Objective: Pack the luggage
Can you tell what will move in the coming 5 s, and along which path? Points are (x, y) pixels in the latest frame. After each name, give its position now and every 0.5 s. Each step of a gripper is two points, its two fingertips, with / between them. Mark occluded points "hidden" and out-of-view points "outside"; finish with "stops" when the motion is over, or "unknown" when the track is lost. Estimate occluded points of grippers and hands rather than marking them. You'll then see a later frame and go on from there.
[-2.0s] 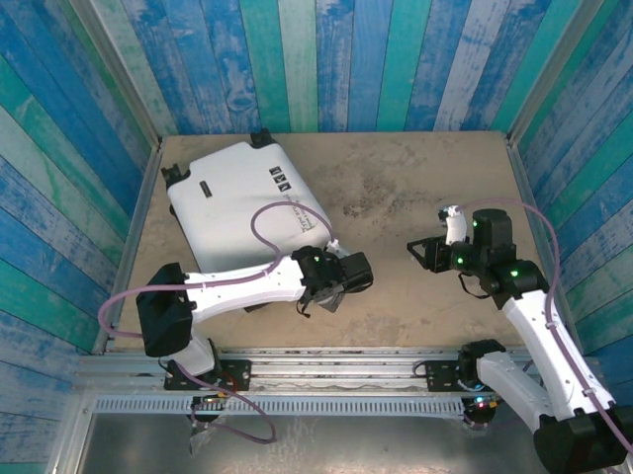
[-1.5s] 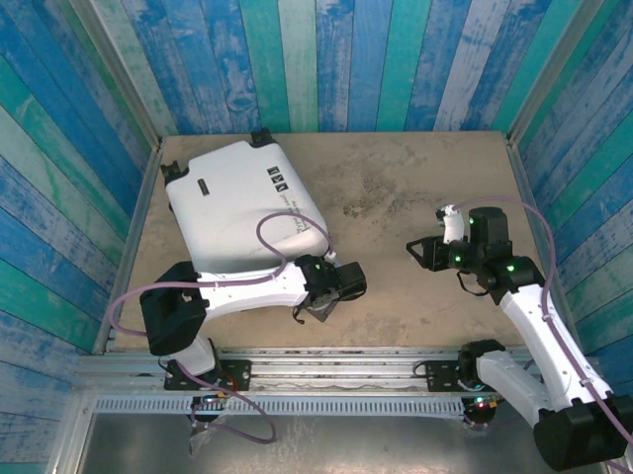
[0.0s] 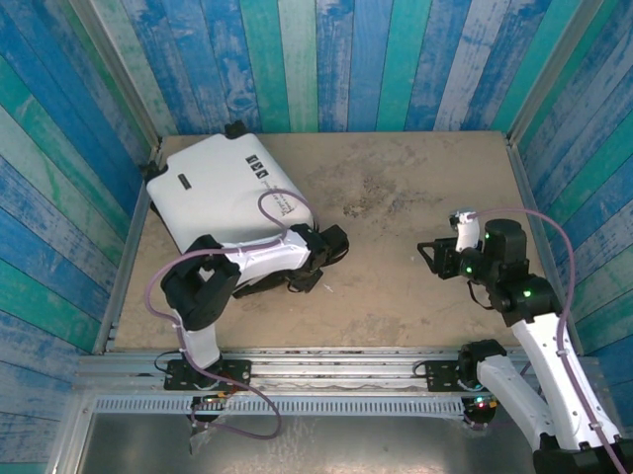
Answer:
white hard-shell suitcase: (230, 206) (233, 212) (234, 211) (238, 208) (247, 206) (260, 209) stops
robot's left gripper: (289, 276)/(298, 283) (285, 293)/(287, 296) (294, 281)/(310, 294) (283, 282)/(307, 296) (355, 209)/(379, 231) (318, 221)/(352, 239) (257, 204)/(299, 200) (248, 208)/(287, 204) (247, 204)/(285, 200) (248, 201)/(286, 197) (250, 199)/(286, 197)
robot's right gripper: (419, 246)/(434, 242) (394, 254)/(405, 247) (374, 262)/(385, 255) (375, 248)/(387, 242) (396, 238)/(410, 236) (389, 247)/(403, 240) (350, 243)/(360, 236) (340, 234)/(346, 230) (344, 228)/(344, 228) (343, 221)/(350, 216) (341, 227)/(343, 226)

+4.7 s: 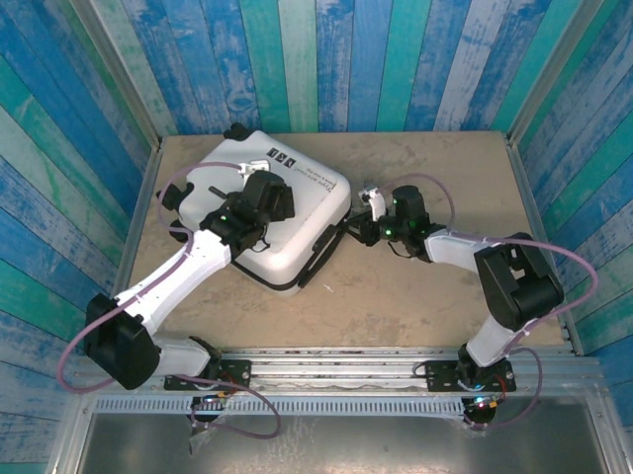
robot's right gripper: (342, 226)/(347, 223) (342, 227)/(343, 226) (342, 228)/(342, 228) (342, 219)/(344, 218) (343, 225)/(348, 222) (342, 225)/(344, 224) (338, 240)/(343, 233) (334, 239)/(342, 229) (337, 231)/(337, 231) (340, 224)/(346, 215) (334, 239)/(340, 231)

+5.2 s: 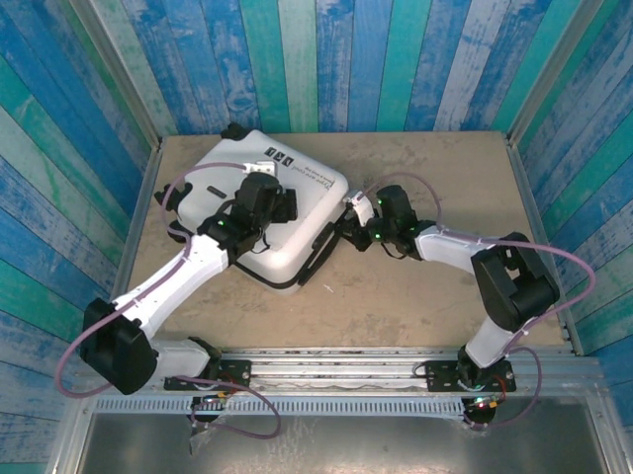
robot's left gripper: (260, 197)/(294, 197) (261, 194)/(294, 194) (262, 195)/(294, 196) (265, 192)/(297, 194) (267, 192)/(297, 193) (268, 191)/(298, 192) (266, 192)/(298, 194) (249, 215)/(284, 218) (263, 211)/(297, 216) (274, 204)/(308, 210) (279, 194)/(313, 197)
robot's right gripper: (337, 231)/(340, 228) (344, 216)/(346, 215) (345, 226)/(355, 216) (335, 223)/(338, 219) (339, 214)/(341, 213) (345, 205)/(345, 205) (345, 175)/(354, 168) (340, 208)/(347, 199) (340, 205)/(345, 198) (335, 202)/(341, 195) (334, 202)/(340, 194)

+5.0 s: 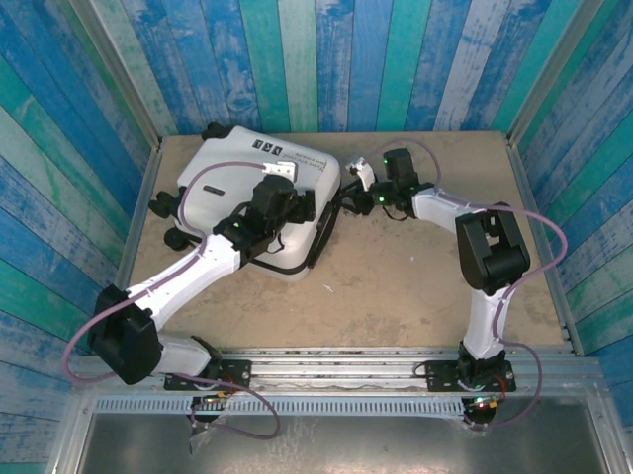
robot's left gripper: (279, 193)/(314, 197) (281, 190)/(314, 194) (283, 191)/(315, 195) (282, 192)/(314, 196) (283, 213)/(315, 224) (372, 233)/(406, 248) (334, 231)/(364, 242) (327, 238)/(354, 249) (329, 234)/(355, 246) (320, 231)/(347, 243) (329, 238)/(338, 243)
robot's right gripper: (334, 202)/(340, 194) (332, 204)/(333, 203) (331, 210)/(331, 210) (332, 208)/(333, 208) (359, 215)/(366, 211) (420, 189)/(433, 191) (418, 194)/(430, 197) (416, 196)/(428, 199) (416, 198)/(427, 200) (415, 197)/(425, 200) (408, 195)/(418, 197)

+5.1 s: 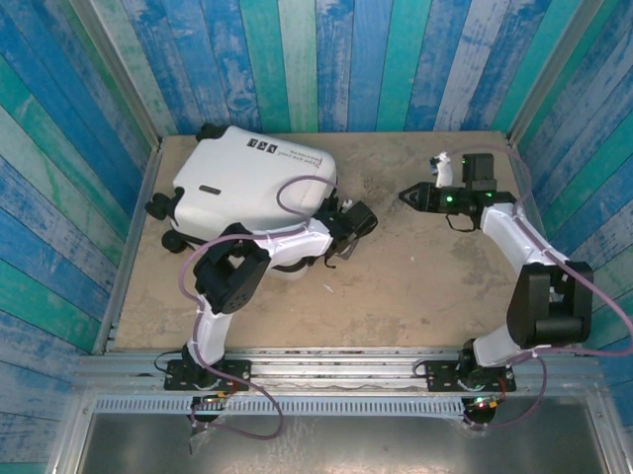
robot's left gripper: (332, 239)/(338, 243) (327, 258)/(330, 261) (329, 263)/(331, 266) (329, 265)/(331, 268) (325, 270)/(327, 274) stops
robot's right gripper: (400, 196)/(410, 197) (360, 211)/(370, 207) (335, 233)/(345, 224) (340, 224)/(345, 220) (370, 206)/(370, 206) (342, 235)/(352, 226) (332, 240)/(342, 233) (330, 238)/(332, 236) (330, 237)/(332, 236) (329, 238)/(331, 236) (328, 252)/(333, 245)

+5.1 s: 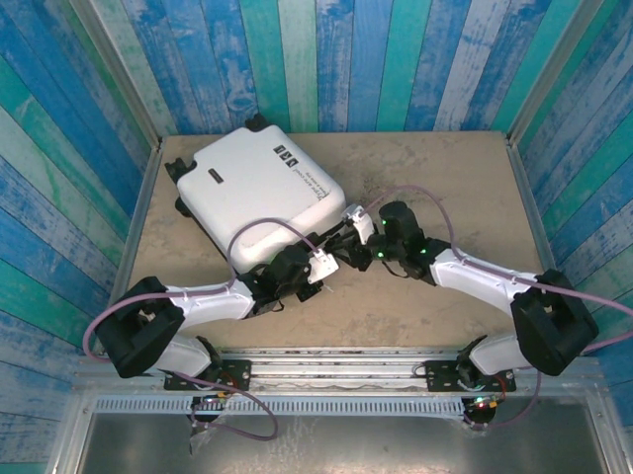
white hard-shell suitcase: (257, 199) (257, 199) (257, 199) (257, 199) (257, 199) (256, 198) (255, 197) (252, 197) (246, 199) (240, 200) (236, 201)
robot's right gripper: (330, 250)/(337, 243) (329, 254)/(338, 244) (316, 253)/(320, 248) (337, 250)/(346, 241) (325, 248)/(332, 238) (326, 246)/(332, 236) (329, 244)/(337, 235) (320, 239)/(327, 230) (314, 233)/(320, 227) (312, 231)/(317, 227) (304, 251)/(307, 249)

